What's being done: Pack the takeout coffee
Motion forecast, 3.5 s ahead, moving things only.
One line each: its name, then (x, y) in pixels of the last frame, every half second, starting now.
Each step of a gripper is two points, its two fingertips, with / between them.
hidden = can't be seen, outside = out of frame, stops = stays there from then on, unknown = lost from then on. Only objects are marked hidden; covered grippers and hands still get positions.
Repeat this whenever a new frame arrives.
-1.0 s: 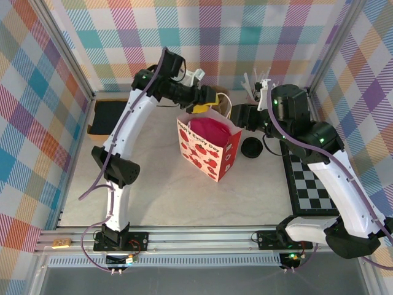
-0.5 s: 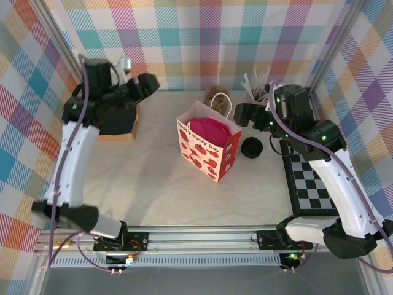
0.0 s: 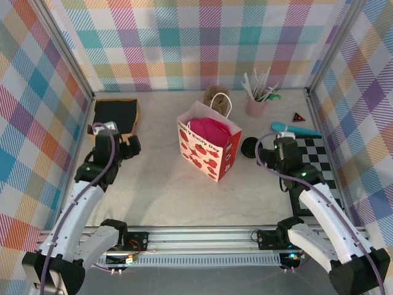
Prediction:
robot's left gripper: (109, 147)/(132, 140) (109, 158)/(132, 152) (109, 165)/(131, 158) (115, 154)/(136, 149) (117, 151)/(139, 147) (119, 144)/(140, 140) (119, 147)/(140, 143) (119, 147)/(140, 143)
robot's right gripper: (263, 152)/(288, 154) (259, 159)/(282, 159) (260, 160)/(283, 160) (258, 151)/(280, 150) (259, 147)/(281, 146) (264, 134)/(285, 136) (264, 139)/(285, 141) (264, 139)/(284, 141)

